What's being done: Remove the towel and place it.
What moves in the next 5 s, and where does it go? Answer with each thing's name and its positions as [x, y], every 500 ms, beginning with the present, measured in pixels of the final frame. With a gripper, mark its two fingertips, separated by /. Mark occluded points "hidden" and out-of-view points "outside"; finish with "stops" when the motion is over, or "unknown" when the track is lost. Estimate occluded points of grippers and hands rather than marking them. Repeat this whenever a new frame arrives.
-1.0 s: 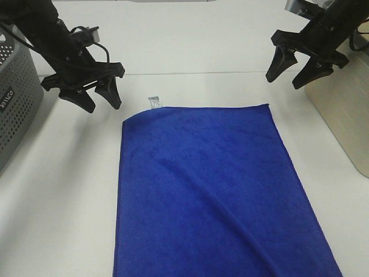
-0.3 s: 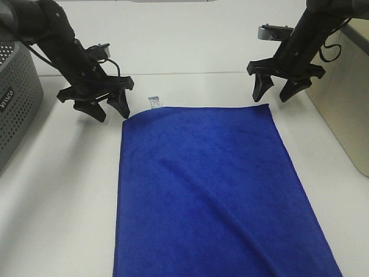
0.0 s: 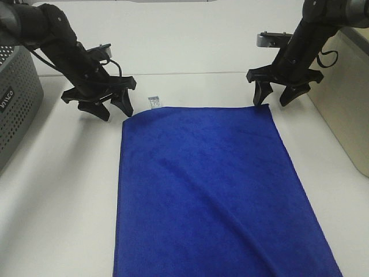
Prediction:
blue towel: [213, 198] [213, 198] [213, 198] [213, 198] [207, 191] [200, 184] [195, 173] [195, 178] [195, 181] [195, 184] [195, 184]
left gripper: [107, 120]/[130, 116] [122, 123]/[144, 116] [125, 122]/[149, 117] [126, 122]/[149, 117] [128, 103]/[143, 99] [131, 83]/[137, 79] [131, 62]/[141, 57] [137, 69]/[145, 66] [141, 74]/[147, 71] [141, 75]/[147, 71] [136, 63]/[144, 61]
right gripper: [257, 106]/[283, 106] [258, 114]/[283, 113] [257, 115]/[281, 114] [251, 114]/[268, 112] [250, 98]/[261, 96] [250, 81]/[255, 79] [247, 56]/[251, 54] [230, 59]/[241, 61] [225, 62]/[238, 66] [225, 63]/[237, 68] [230, 57]/[245, 62]

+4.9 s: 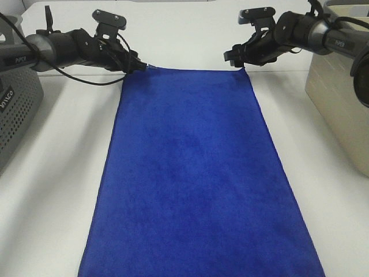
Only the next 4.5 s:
left gripper: [139, 71]/[146, 67] [124, 41]/[135, 45] [57, 22]/[93, 26] [6, 7]/[39, 13] outside outside outside outside outside outside
right gripper: [225, 58]/[236, 66] [241, 51]/[268, 48] [266, 11]/[300, 11] [302, 8]/[341, 7] [357, 44]/[366, 41] outside outside outside outside outside

